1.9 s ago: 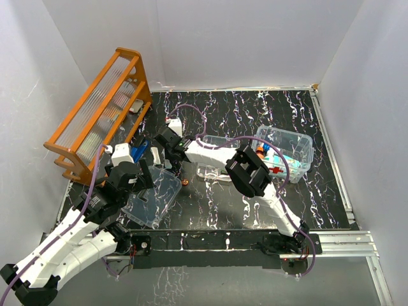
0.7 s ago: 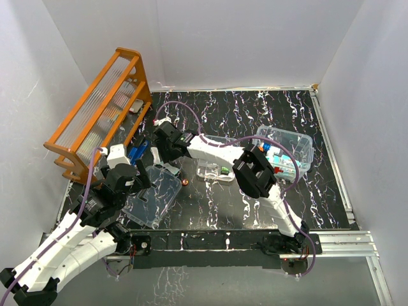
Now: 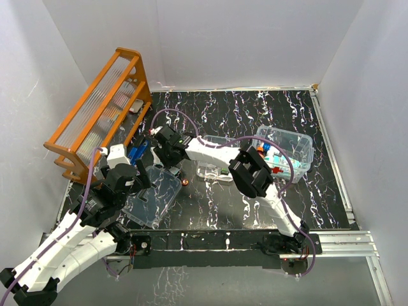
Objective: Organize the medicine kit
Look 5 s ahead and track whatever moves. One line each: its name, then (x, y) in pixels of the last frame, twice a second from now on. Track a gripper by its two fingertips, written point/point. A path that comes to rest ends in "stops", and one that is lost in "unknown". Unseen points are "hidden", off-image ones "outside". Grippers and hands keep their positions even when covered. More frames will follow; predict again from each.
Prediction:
teal and white sachet: (173, 170) (178, 164) hidden (226, 145) stops
white sachet: (156, 156) (156, 156) (156, 156) (156, 156) (156, 156) (156, 156) hidden hidden (157, 158) hidden (192, 142)
robot's left gripper: (126, 177)/(147, 173) (126, 177)/(147, 173) (126, 177)/(147, 173) (127, 178)/(148, 173) (127, 178)/(148, 173) (133, 176)/(153, 174) (154, 168)/(170, 166) (151, 159)/(165, 156) (152, 158)/(160, 156) (159, 154)/(160, 154) (184, 147)/(185, 148)
robot's right gripper: (167, 167)/(173, 163) (174, 162)/(175, 161) (203, 135)/(204, 134) (222, 141)/(223, 140) (222, 145)/(225, 140) (222, 140)/(228, 133) (221, 125)/(232, 122) (225, 134)/(235, 133) (224, 136)/(233, 135) (228, 135)/(237, 134) (232, 130)/(241, 130)

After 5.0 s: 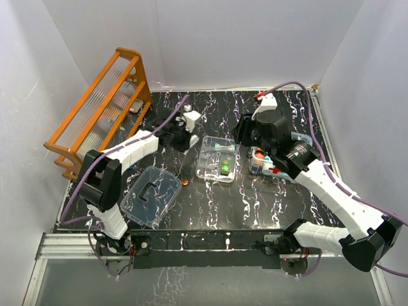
white sachet: (192, 142) (221, 138) (223, 145) hidden (223, 147) (223, 147) (223, 147) hidden hidden hidden hidden
robot's left gripper: (188, 147)/(189, 148) (219, 140)/(219, 141) (223, 140)/(223, 141) (221, 145)/(220, 148) (222, 141)/(221, 148) (214, 119)/(218, 131) (181, 122)/(194, 127) (169, 157)/(182, 160) stops
robot's right gripper: (233, 130)/(242, 130) (250, 126)/(259, 127) (266, 126)/(276, 128) (265, 128)/(275, 131) (264, 129)/(274, 131) (259, 130)/(269, 132) (227, 142)/(234, 142) (220, 152)/(223, 152) (221, 149)/(224, 148) stops

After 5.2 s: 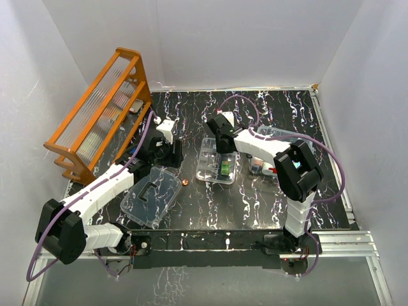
robot's left gripper: (169, 154)/(182, 157) (169, 154)/(182, 157) (169, 155)/(182, 158) (169, 155)/(182, 159) (169, 156)/(182, 159) (166, 155)/(180, 157) (142, 141)/(159, 138) (127, 131)/(147, 128) stops
robot's right gripper: (224, 150)/(226, 150) (225, 150)/(227, 150) (224, 144)/(226, 144) (222, 142)/(226, 142) (222, 144)/(227, 144) (219, 142)/(229, 142) (202, 156)/(214, 154) (188, 186)/(197, 182) (184, 185)/(193, 182) (182, 180)/(188, 178) (184, 179)/(190, 177)

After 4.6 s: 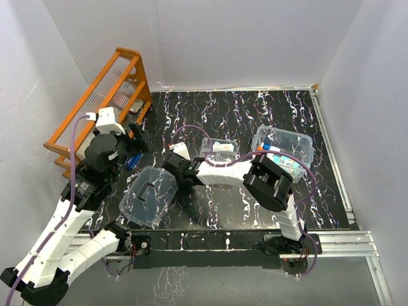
robot's left gripper: (126, 134)/(146, 131) (126, 134)/(147, 131) (125, 139)/(146, 134) (127, 140)/(147, 135) (128, 141)/(148, 136) (128, 141)/(148, 136) (129, 141)/(149, 136) (134, 144)/(153, 141) (135, 145)/(155, 141) stops
robot's right gripper: (183, 180)/(188, 178) (187, 177)/(192, 176) (200, 154)/(205, 153) (205, 152)/(210, 151) (203, 150)/(208, 150) (201, 150)/(209, 150) (202, 149)/(209, 148) (215, 149)/(223, 149) (215, 157)/(223, 157) (214, 156)/(220, 156) (210, 153)/(219, 152)

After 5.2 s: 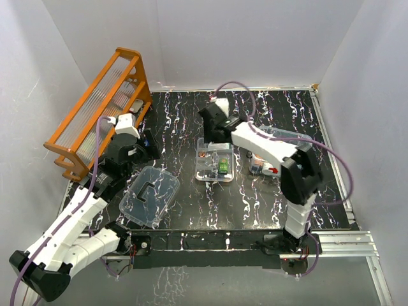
teal and white sachet: (219, 146) (219, 146) (219, 146) (213, 145) (207, 145) (206, 145) hidden hidden hidden hidden hidden
white sachet: (218, 145) (218, 145) (218, 145) (212, 145) (207, 145) (205, 145) hidden hidden hidden hidden hidden
small round orange tin: (201, 154) (201, 154) (201, 154) (197, 156) (193, 158) stops
clear divided tray: (215, 159) (215, 159) (215, 159) (211, 159) (208, 159) stops
clear first-aid box with red cross: (281, 154) (281, 154) (280, 154) (266, 149) (253, 146) (249, 143) stops
robot's left gripper: (139, 146)/(158, 143) (153, 147)/(172, 147) (166, 151)/(184, 154) (168, 154)/(185, 156) (166, 155)/(184, 156) (159, 157)/(177, 156) (150, 156)/(169, 153) (146, 158)/(165, 154) stops
robot's right gripper: (211, 138)/(224, 138) (304, 133)/(319, 143) (300, 153)/(311, 163) (287, 156)/(294, 163) (258, 159)/(265, 164) (241, 155)/(251, 159) (207, 162)/(219, 160) (203, 158)/(211, 155) stops

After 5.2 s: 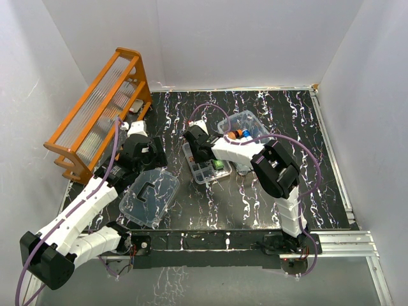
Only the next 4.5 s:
small round orange tin: (192, 159) (193, 160) (195, 163) (194, 163) (192, 162) (189, 157) (192, 141) (223, 124) (238, 128) (234, 134)
clear divided tray: (207, 159) (207, 160) (209, 162) (209, 162) (207, 162) (204, 158) (207, 142) (240, 126) (255, 129) (252, 135)
small green box: (217, 163) (218, 163) (221, 164) (220, 164) (218, 164) (216, 159) (221, 143) (253, 128) (269, 130) (264, 135)
robot's right gripper: (201, 158)/(209, 155) (204, 158)/(210, 156) (203, 161)/(214, 158) (204, 162)/(213, 159) (206, 161)/(209, 160) (203, 158)/(206, 157) (199, 139)/(202, 138) (237, 122)/(241, 121) (253, 128)/(256, 127) (247, 133)/(250, 132)

